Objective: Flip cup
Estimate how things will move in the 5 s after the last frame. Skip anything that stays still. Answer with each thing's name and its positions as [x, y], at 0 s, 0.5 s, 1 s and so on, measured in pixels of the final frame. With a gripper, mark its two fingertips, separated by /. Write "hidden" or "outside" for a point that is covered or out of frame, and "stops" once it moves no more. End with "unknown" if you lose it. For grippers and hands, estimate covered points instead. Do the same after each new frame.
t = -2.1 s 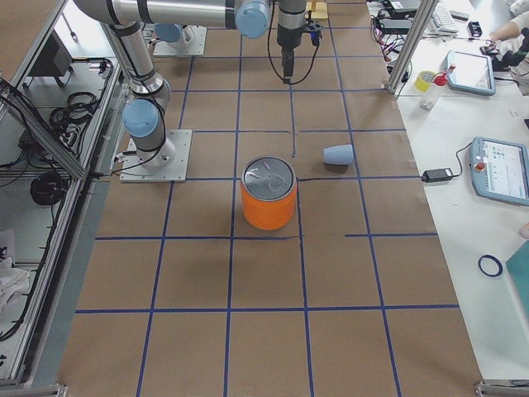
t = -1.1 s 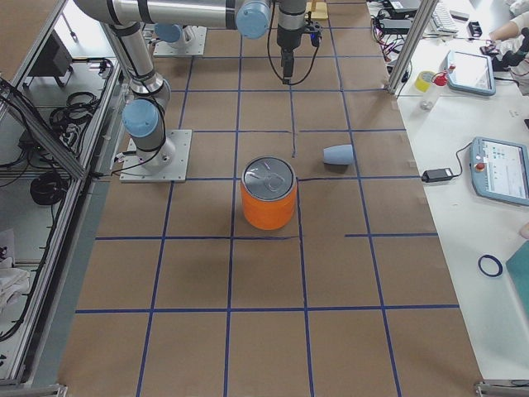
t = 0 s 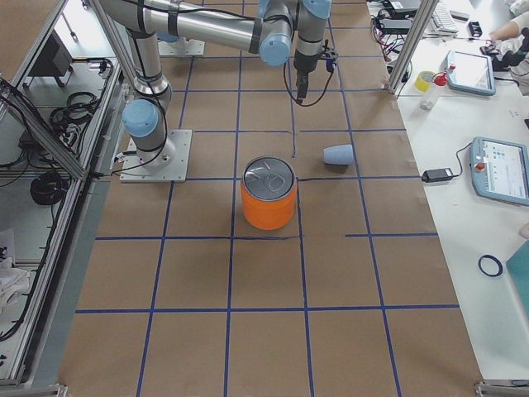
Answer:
light blue cup: [338, 155] [338, 155] [338, 155] [338, 155] [338, 155] [339, 154] [341, 153] [337, 129] [331, 92] [322, 70] [312, 68]
robot's right gripper: [299, 87]/[299, 103] [314, 93]/[314, 110] [321, 104]/[318, 120] [330, 128]/[332, 144] [333, 143]/[335, 159] [332, 149]/[334, 165] [334, 152]/[336, 166] [341, 139]/[344, 152] [332, 90]/[340, 100] [313, 72]/[325, 77] [304, 74]/[319, 71]

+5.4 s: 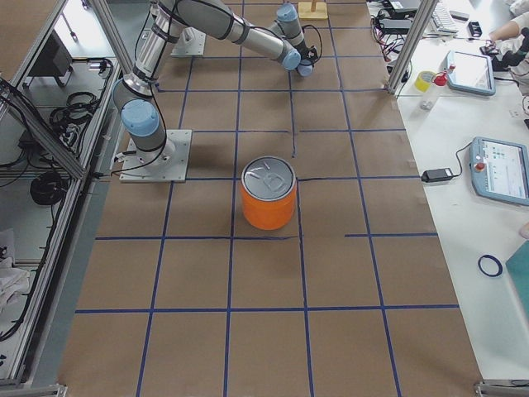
light blue cup: [303, 67] [303, 66] [303, 66] [303, 67] [303, 67] [303, 67] [303, 67] [303, 67] [303, 66] [307, 59] [312, 48]
robot's left gripper: outside outside outside outside outside outside/[289, 0] [298, 22]/[300, 26] [299, 46]/[303, 48] [299, 56]/[305, 54] [302, 59]/[304, 58] [315, 50]/[316, 50]
robot's right gripper: [298, 71]/[312, 66] [297, 71]/[311, 65] [296, 71]/[311, 65] [297, 69]/[314, 62] [305, 66]/[324, 64] [310, 75]/[329, 81] [306, 67]/[319, 79] [299, 53]/[304, 69] [299, 53]/[303, 69] [302, 57]/[304, 73] [303, 58]/[305, 74]

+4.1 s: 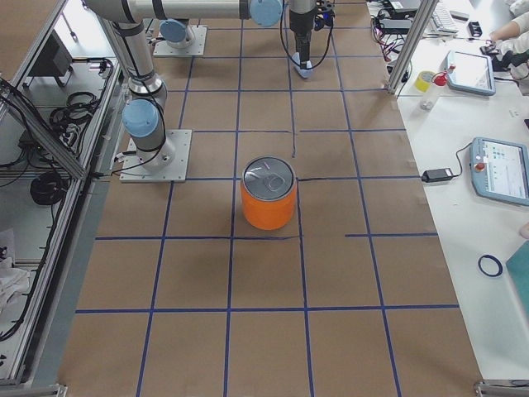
light blue cup: [303, 66] [308, 56] [314, 45] [320, 35] stops
robot's left gripper: [299, 58]/[305, 55] [305, 57]/[306, 57] [319, 47]/[319, 47] [319, 32]/[319, 33] [318, 30]/[318, 31] [315, 32]/[315, 33] [315, 28]/[314, 33] [318, 9]/[315, 20] outside outside outside

